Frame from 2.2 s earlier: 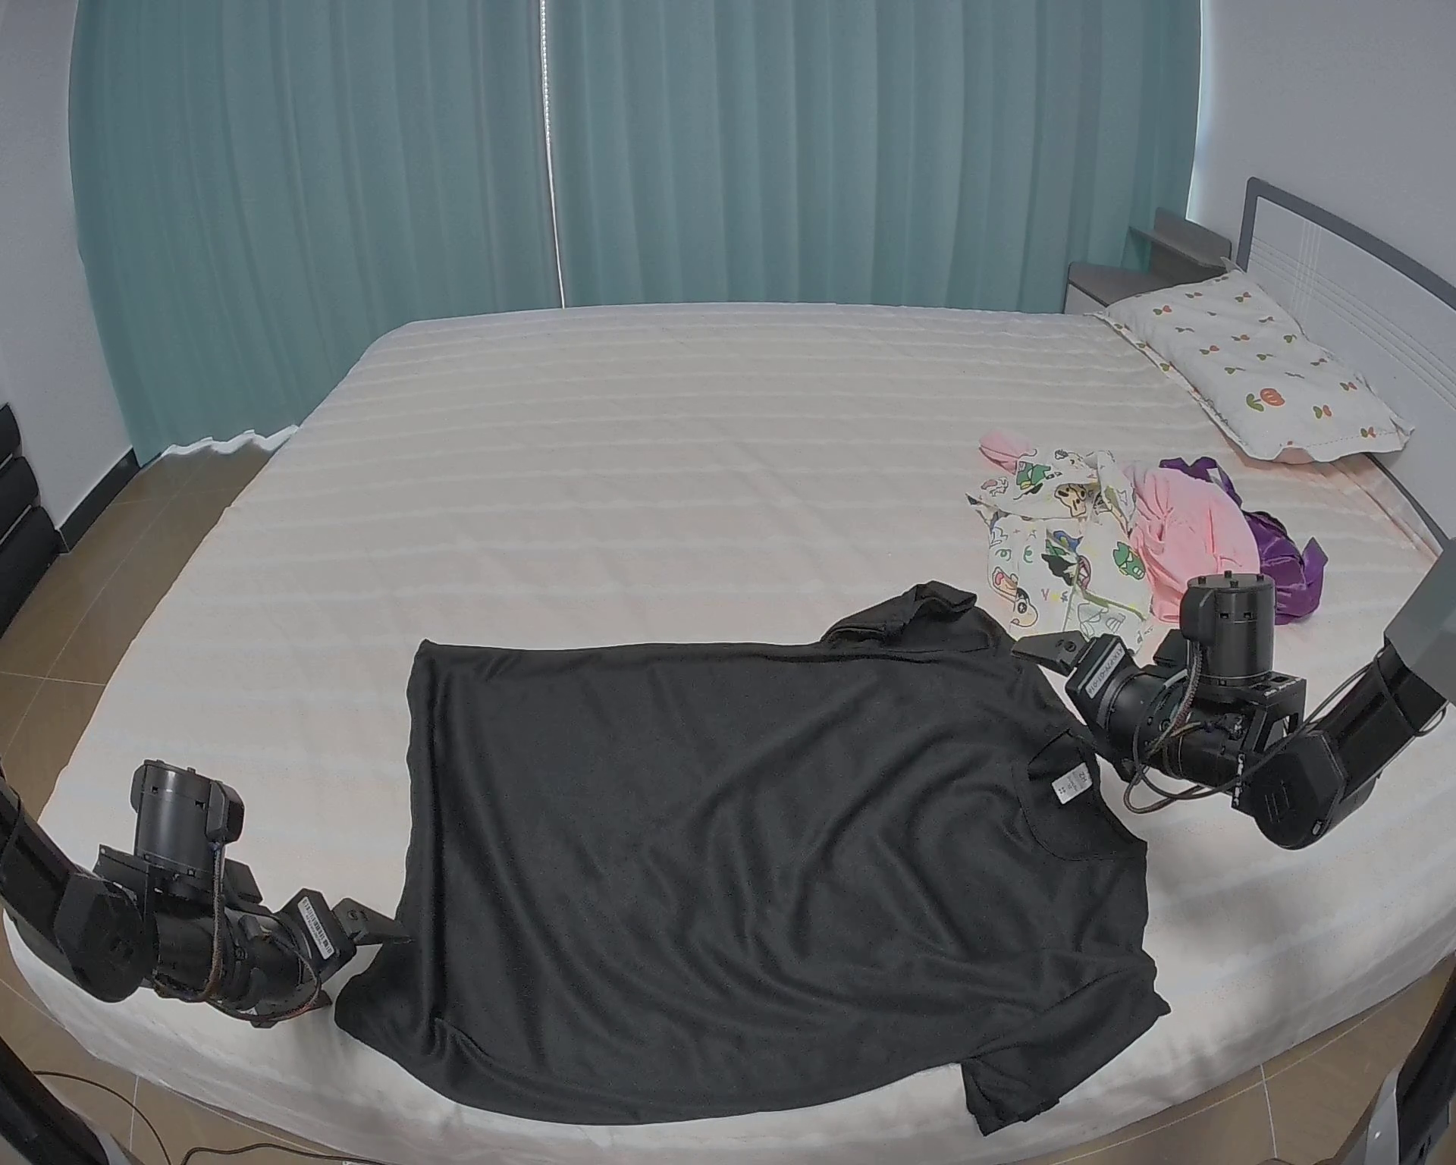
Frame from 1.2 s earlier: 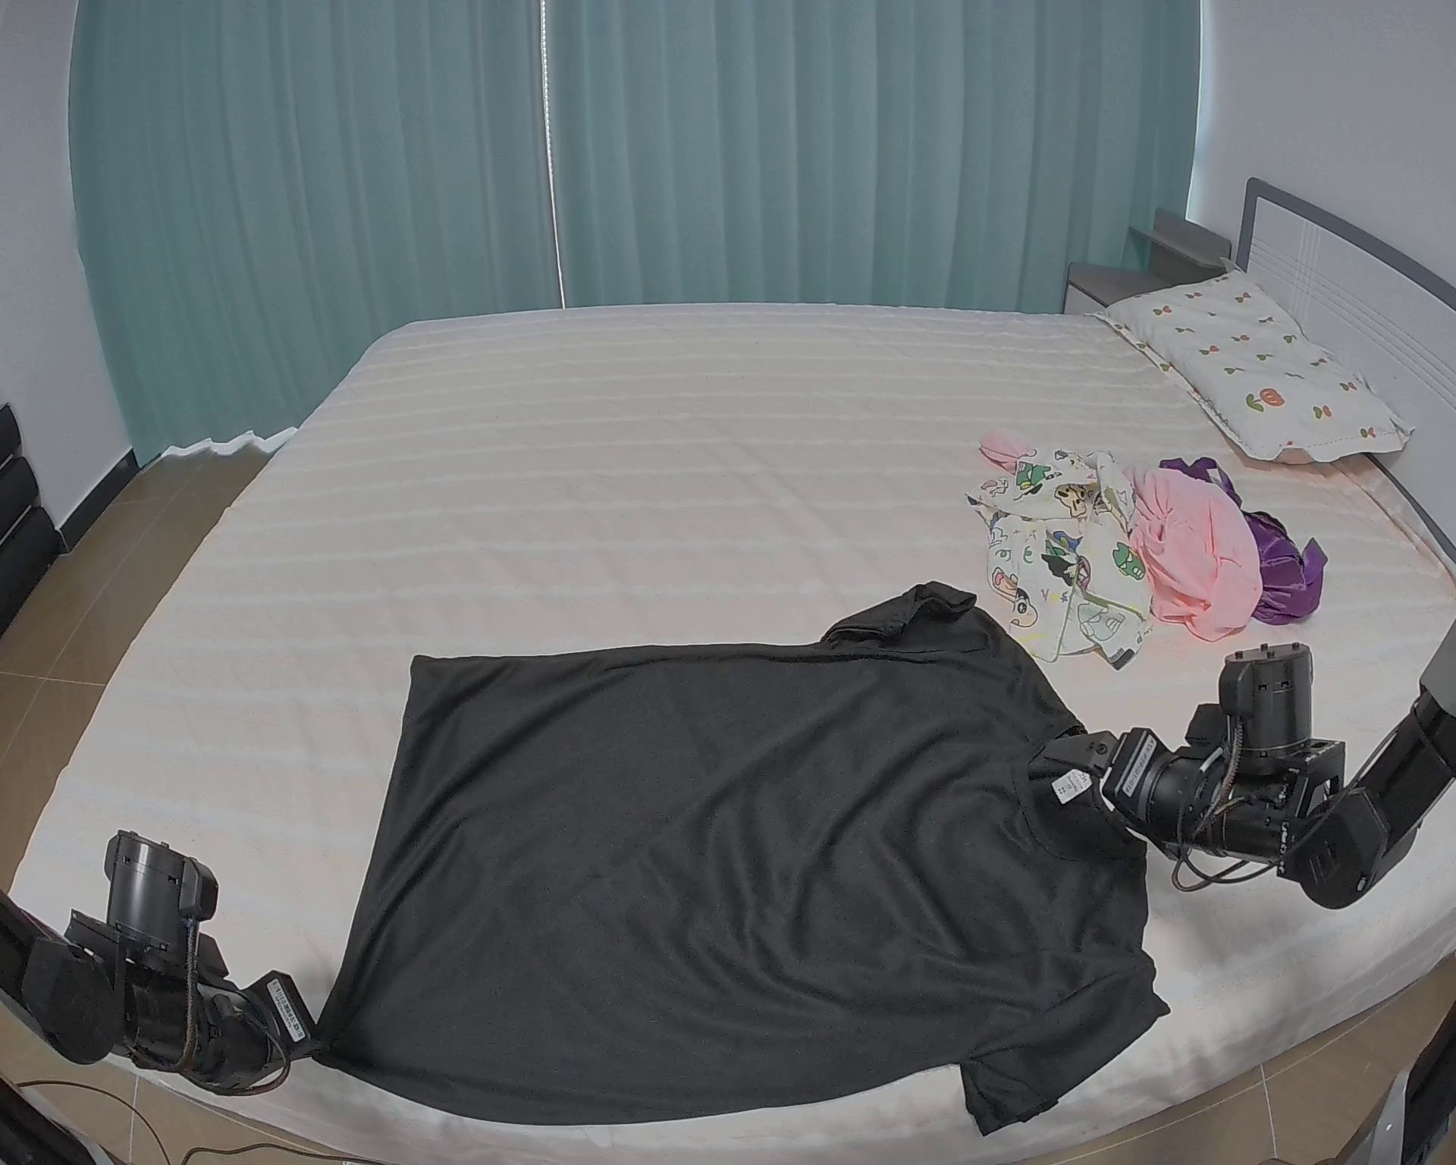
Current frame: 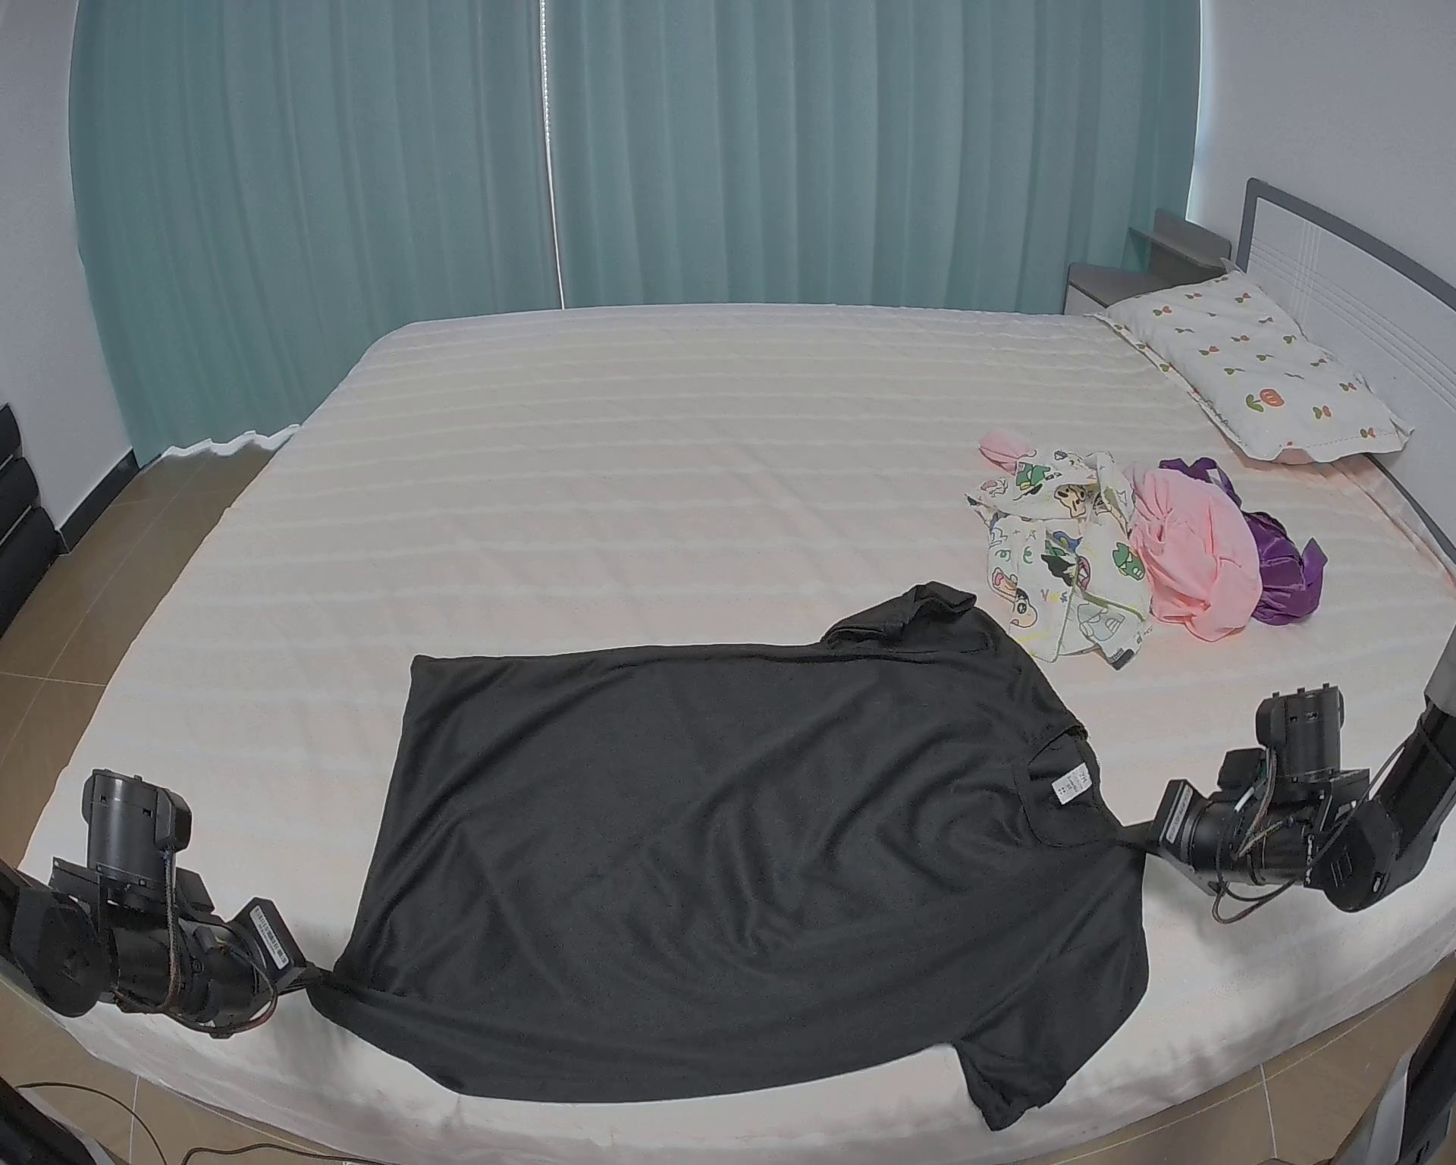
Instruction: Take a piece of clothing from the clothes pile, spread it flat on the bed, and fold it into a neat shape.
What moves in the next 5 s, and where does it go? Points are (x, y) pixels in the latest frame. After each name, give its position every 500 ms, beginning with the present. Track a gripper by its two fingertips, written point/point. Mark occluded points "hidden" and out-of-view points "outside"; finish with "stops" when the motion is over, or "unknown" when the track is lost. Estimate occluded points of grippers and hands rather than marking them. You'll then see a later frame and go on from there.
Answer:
black T-shirt: (767, 860) (758, 821) (753, 812) (753, 812) (753, 812) (760, 820) (768, 834) (770, 860) (767, 879) stops
robot's left gripper: (315, 977)/(319, 974) (309, 915)/(313, 911) (315, 903)/(318, 899) (316, 907)/(319, 903) (315, 910)/(318, 905) (314, 910)/(317, 905) (305, 929)/(308, 925) (299, 1000)/(303, 996) (286, 1053)/(325, 1033) (264, 971)/(342, 911) (303, 856)/(374, 776)
robot's right gripper: (1125, 830)/(1128, 833) (1105, 746)/(1109, 748) (1051, 704)/(1101, 753) (1091, 763)/(1141, 822) (1014, 856)/(1077, 900) (1063, 917)/(1066, 919) (1128, 961)/(1132, 962) (1150, 1020)/(1155, 1020) (1129, 1010)/(1179, 1012) (1130, 920)/(1200, 941) (1107, 827)/(1174, 874)

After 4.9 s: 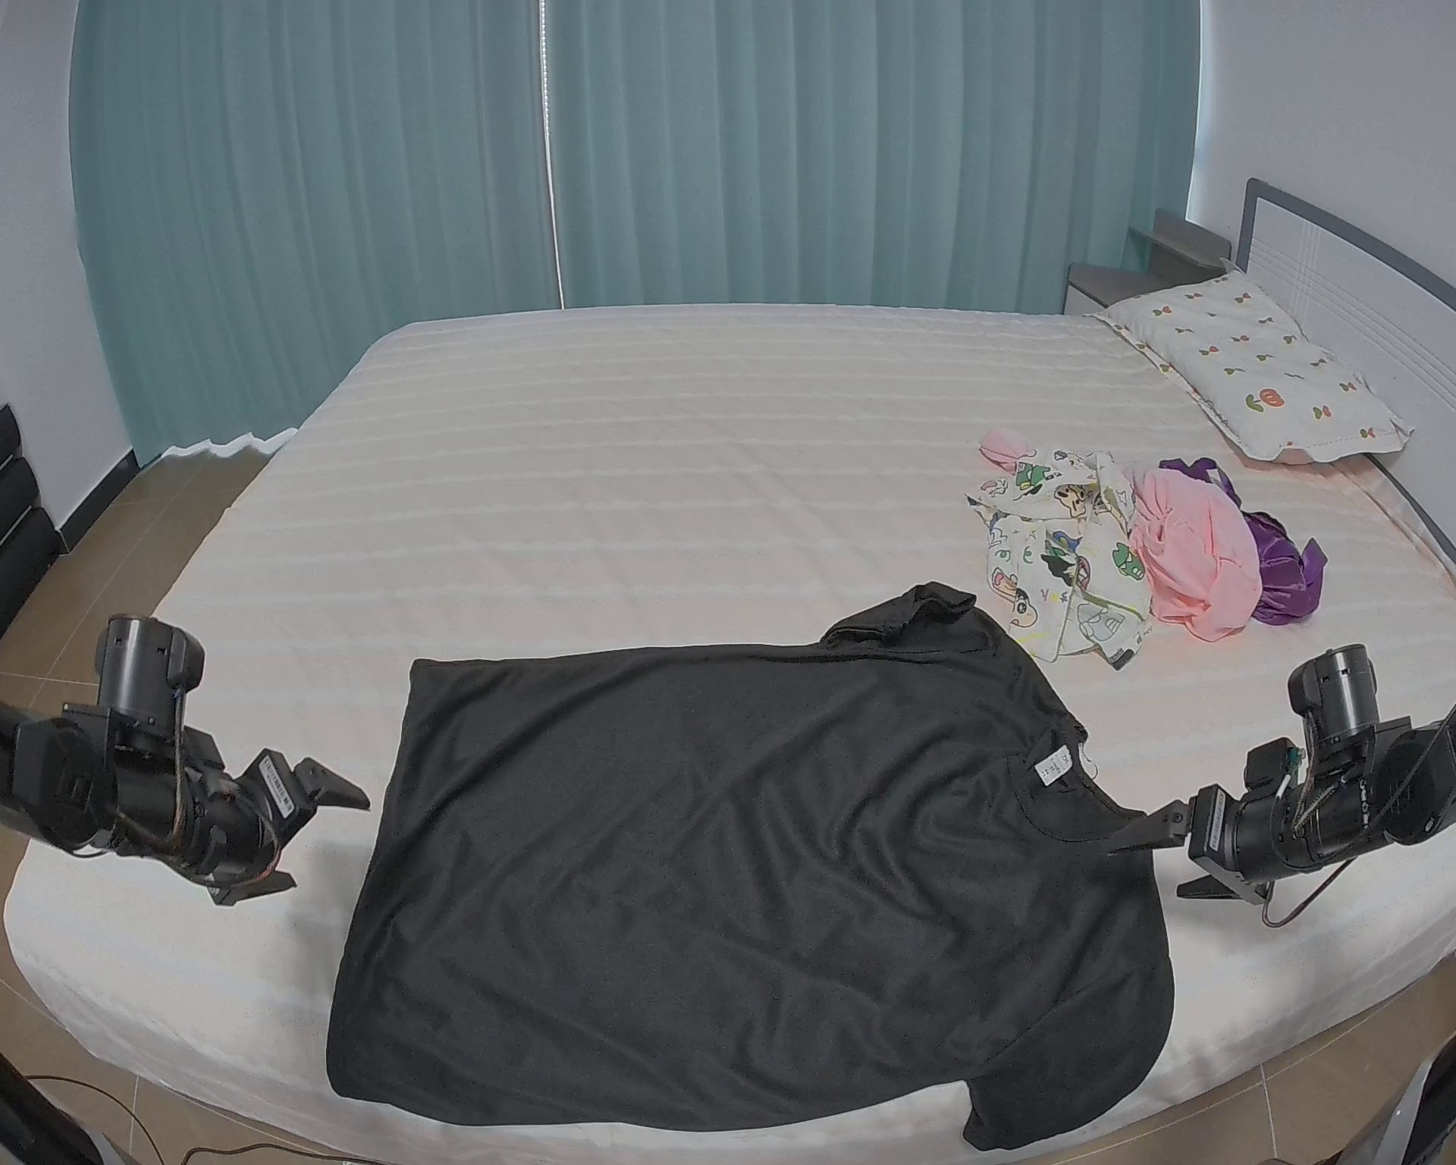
black T-shirt: (767, 881) (767, 881) (737, 896) (733, 893) (743, 894) (768, 900) (776, 922) stops
robot's left gripper: (292, 883)/(365, 808) (351, 811)/(416, 723) (369, 768)/(434, 682) (367, 739)/(430, 660) (351, 733)/(410, 650) (352, 726)/(411, 642) (353, 740)/(411, 654) (356, 773)/(408, 680) (365, 786)/(411, 686) (364, 781)/(408, 680) (366, 726)/(411, 628)
robot's right gripper: (1115, 843)/(1182, 886) (1078, 800)/(1147, 849) (1062, 787)/(1131, 841) (1038, 771)/(1105, 833) (1029, 778)/(1097, 839) (1029, 769)/(1096, 832) (1004, 620)/(1050, 720) (901, 572)/(948, 664) (877, 543)/(922, 630) (872, 465)/(910, 541) (893, 530)/(949, 588)

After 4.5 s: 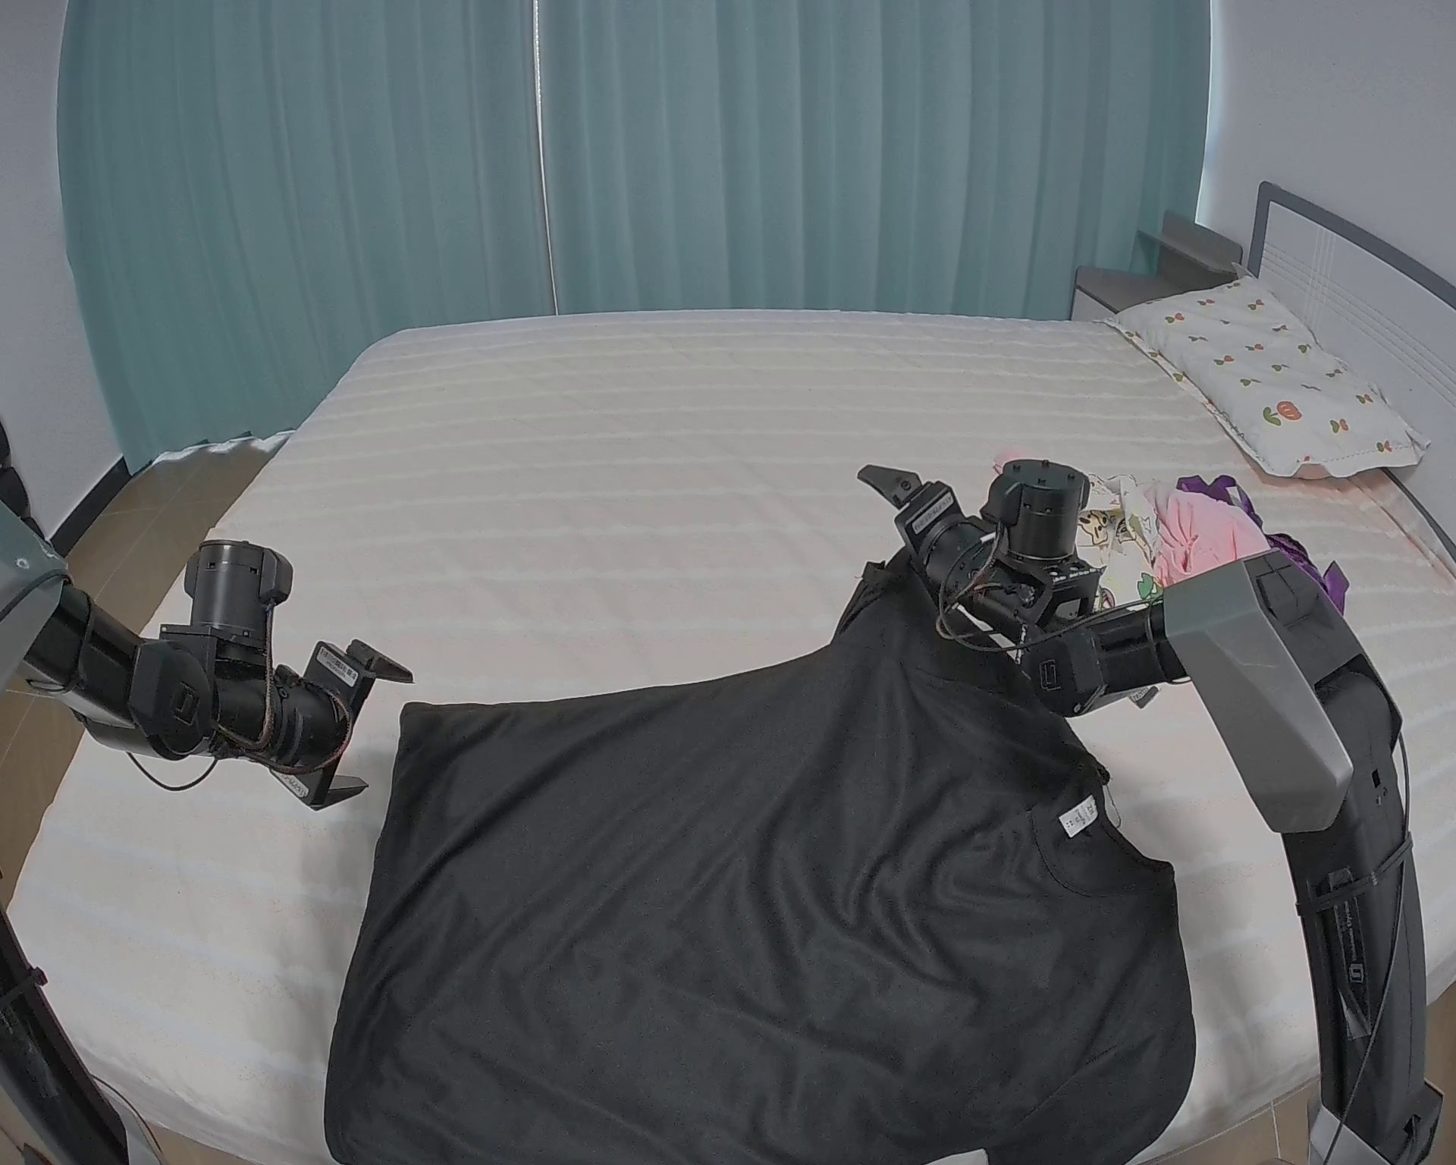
robot's left gripper: (364, 781)/(408, 680) (366, 726)/(411, 628) (384, 703)/(443, 627) (420, 694)/(433, 678) (397, 677)/(400, 672) (391, 692)/(416, 663) (390, 723)/(454, 659) (430, 711)/(449, 694) (421, 694)/(427, 689) (410, 685)/(414, 680) (393, 657)/(397, 652)
robot's right gripper: (872, 465)/(910, 541) (893, 530)/(949, 588) (958, 553)/(1016, 610) (973, 570)/(1032, 619) (950, 587)/(1013, 625) (947, 595)/(1009, 634) (943, 599)/(1006, 638) (942, 600)/(1005, 639) (959, 616)/(985, 632) (986, 579)/(989, 581) (1004, 518)/(1007, 521)

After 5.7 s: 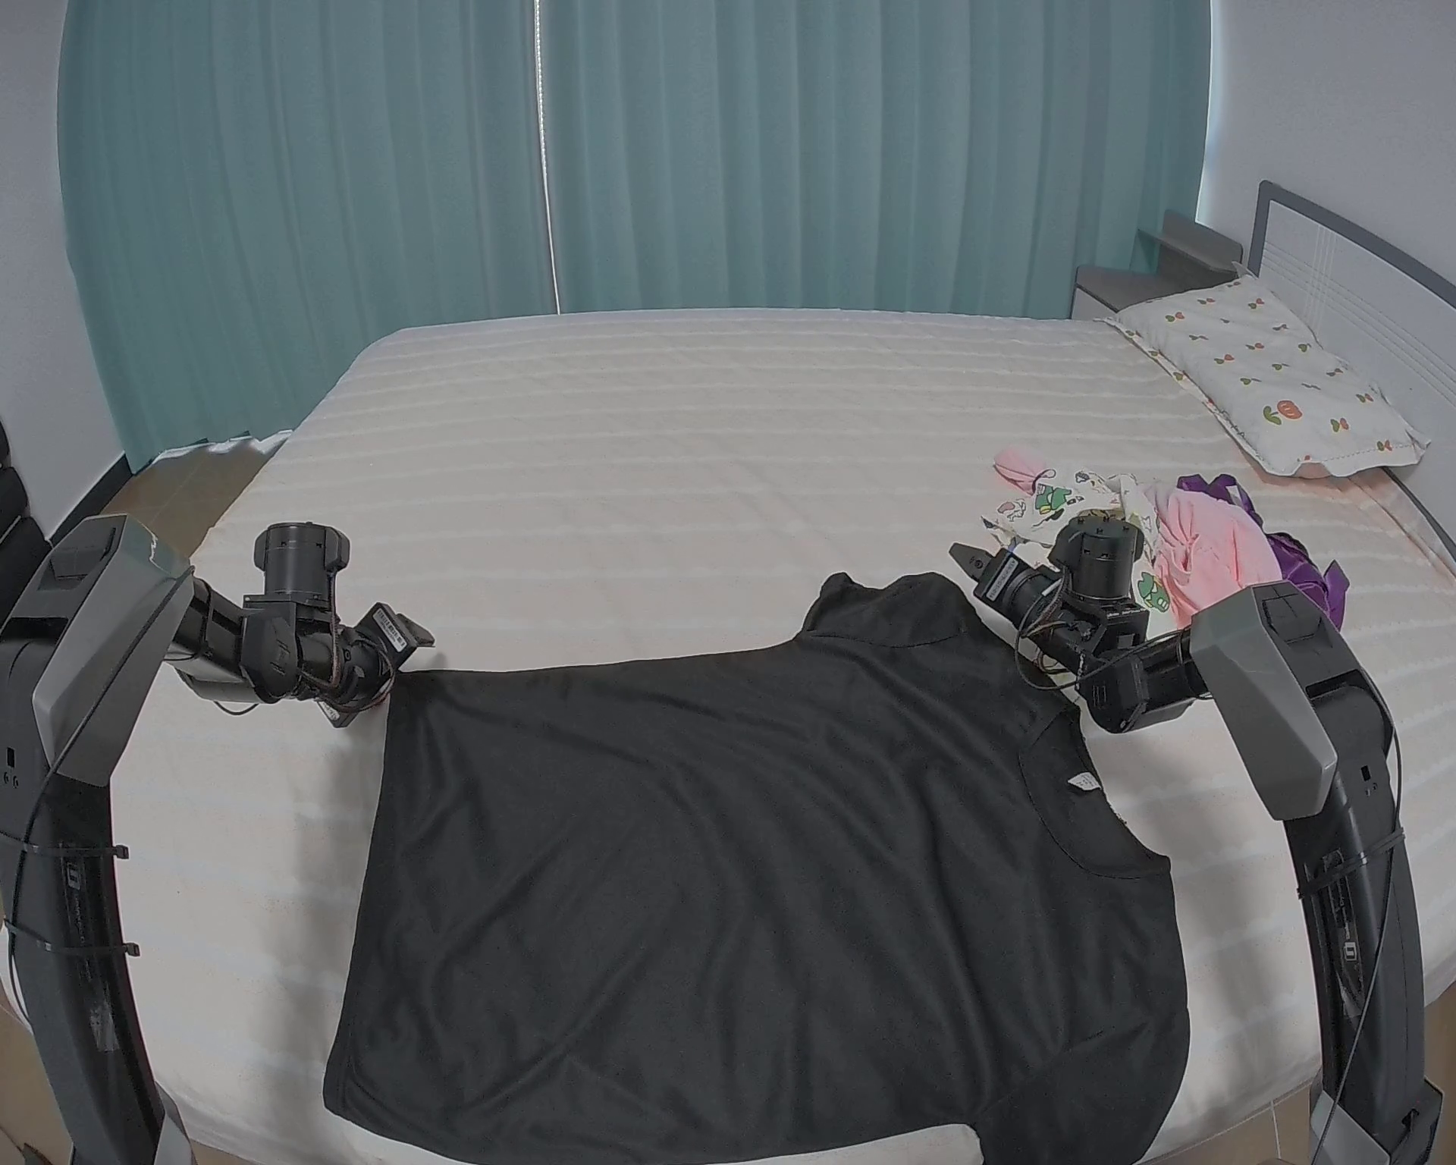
black T-shirt: (778, 894) (778, 893) (776, 864) (773, 814) (771, 803) (771, 803) (771, 803) (772, 802) (775, 795) (778, 789) (773, 778)
robot's left gripper: (382, 694)/(429, 644) (345, 684)/(405, 613) (313, 811)/(374, 730) (309, 957)/(362, 870) (333, 992)/(391, 905) (352, 1007)/(413, 927) (361, 1003)/(424, 924) (389, 973)/(395, 966) (363, 923)/(367, 917) (359, 903)/(362, 897) (357, 895)/(361, 889)
robot's right gripper: (960, 542)/(1014, 580) (983, 531)/(1043, 585) (1039, 632)/(1099, 702) (1089, 719)/(1142, 794) (1107, 756)/(1158, 832) (1114, 770)/(1166, 844) (1115, 791)/(1167, 864) (1116, 811)/(1175, 873) (1119, 842)/(1184, 887) (1099, 853)/(1161, 897) (1133, 801)/(1136, 803)

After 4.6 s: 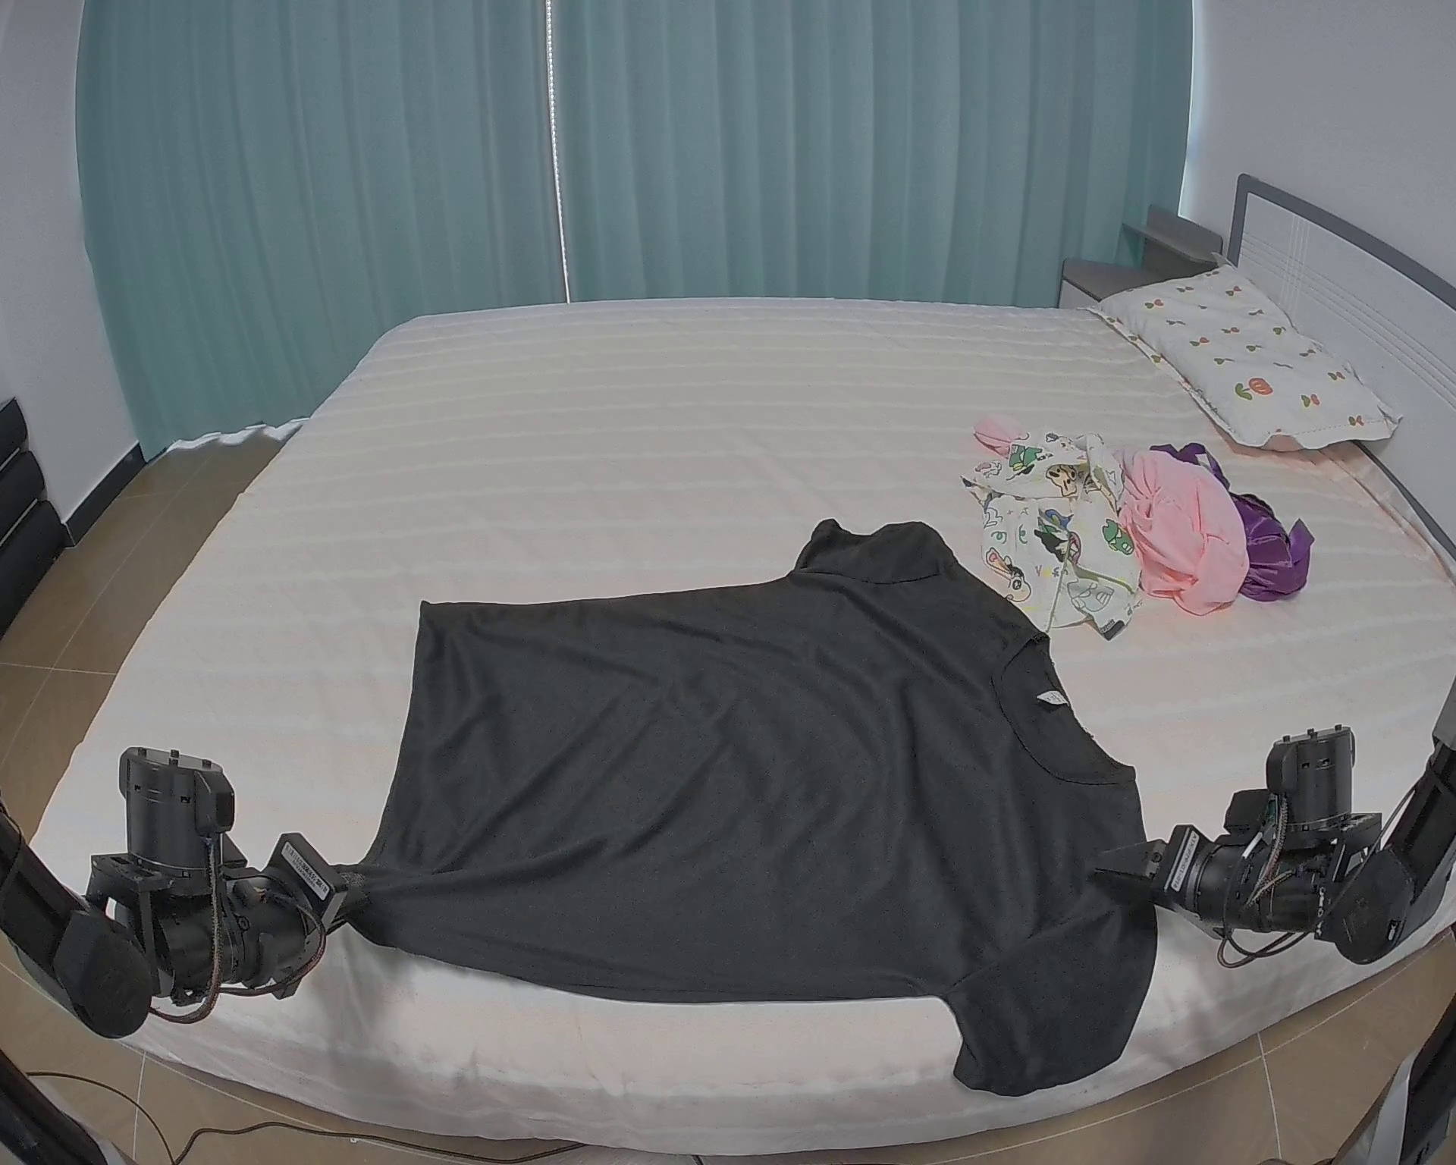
black T-shirt: (778, 787) (772, 776) (767, 767) (767, 767) (767, 767) (768, 769) (773, 780) (777, 797) (779, 822) (781, 831) (782, 817)
robot's left gripper: (359, 903)/(362, 897) (358, 889)/(361, 882) (365, 882)/(369, 875) (366, 887)/(370, 880) (367, 891)/(370, 885) (367, 890)/(370, 884) (366, 895)/(369, 889) (350, 936)/(354, 931) (345, 994)/(350, 989) (348, 1052)/(353, 1048) (347, 974)/(352, 969)
robot's right gripper: (1102, 855)/(1152, 891) (1126, 781)/(1129, 784) (1078, 735)/(1113, 767) (1115, 779)/(1167, 838) (1079, 881)/(1140, 928) (1058, 922)/(1110, 954) (1109, 969)/(1112, 971) (1157, 1017)/(1161, 1018) (1178, 1043)/(1182, 1043) (1197, 1058)/(1201, 1059) (1212, 975)/(1215, 976)

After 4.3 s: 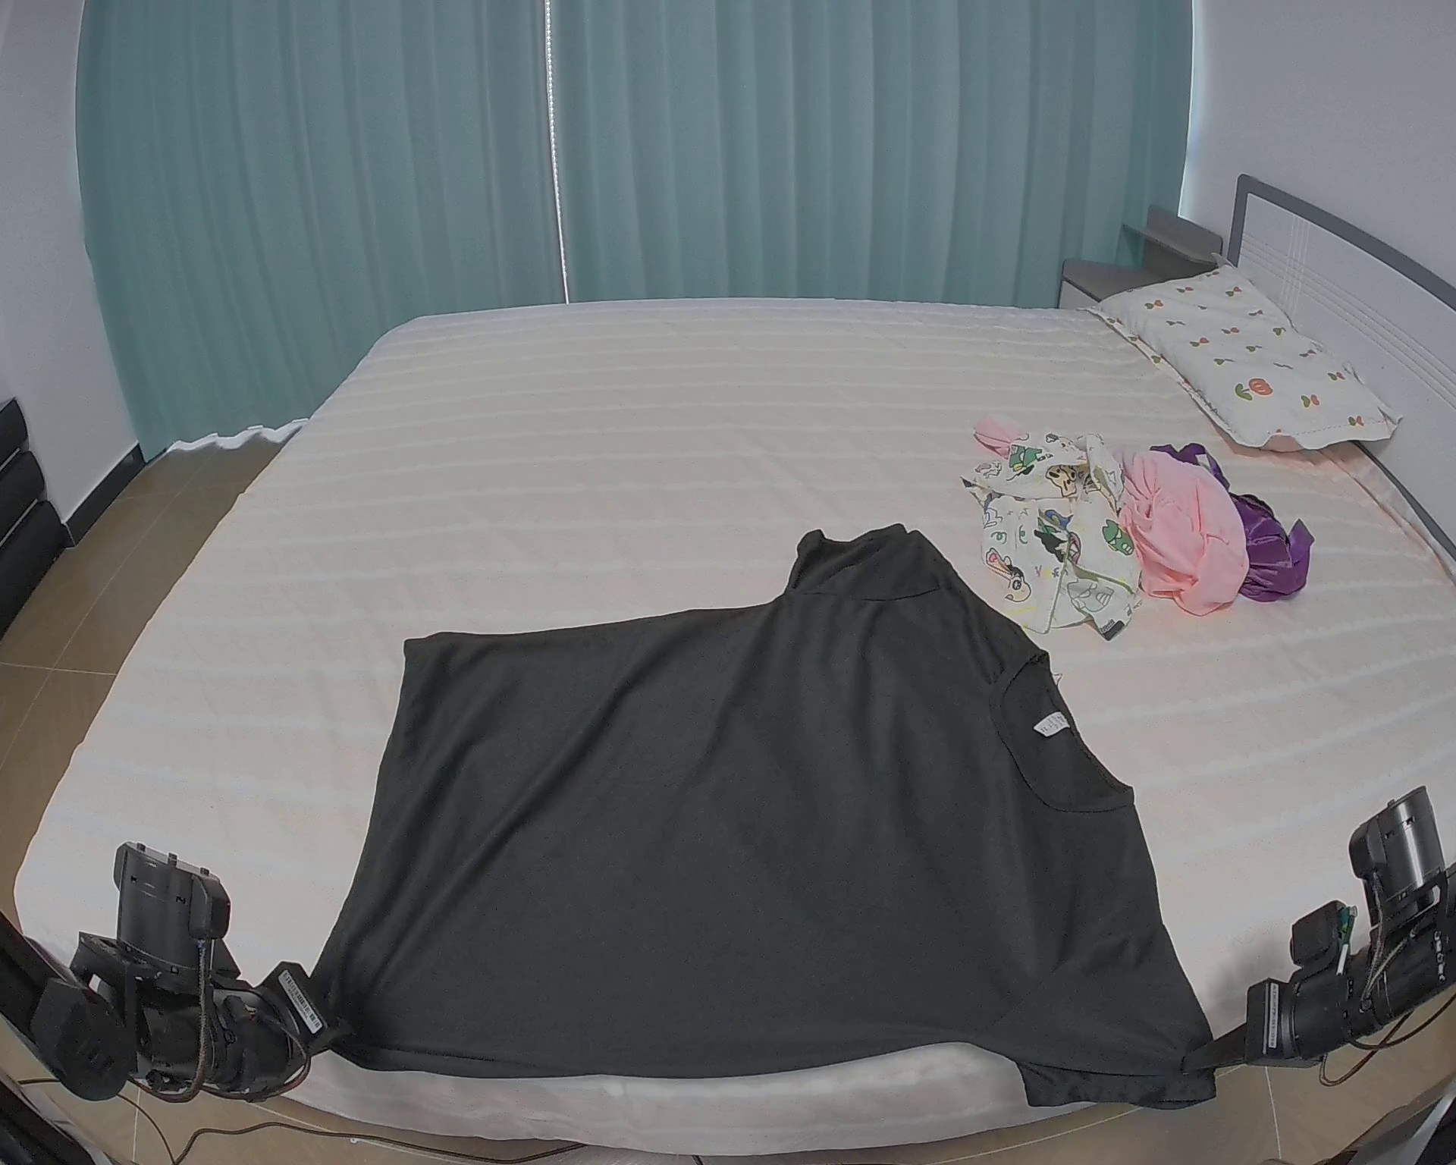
black T-shirt: (780, 837) (781, 823) (783, 808) (781, 795) (779, 783) (775, 772) (770, 764) stops
robot's left gripper: (344, 1032)/(348, 1028) (350, 1021)/(355, 1017) (340, 924)/(345, 918) (337, 907)/(342, 901) (334, 902)/(339, 895) (330, 837)/(334, 830) (362, 785)/(366, 778) (389, 768)/(393, 761) (407, 774)/(410, 768) stops
robot's right gripper: (1188, 1057)/(1192, 1058) (1205, 1023)/(1209, 1023) (1219, 895)/(1222, 897) (1214, 801)/(1217, 804) (1205, 783)/(1208, 785) (1188, 744)/(1190, 747) (1158, 708)/(1161, 711) (1116, 697)/(1119, 701) (1099, 731)/(1102, 734) (1092, 726)/(1095, 729) (1097, 682)/(1100, 687)

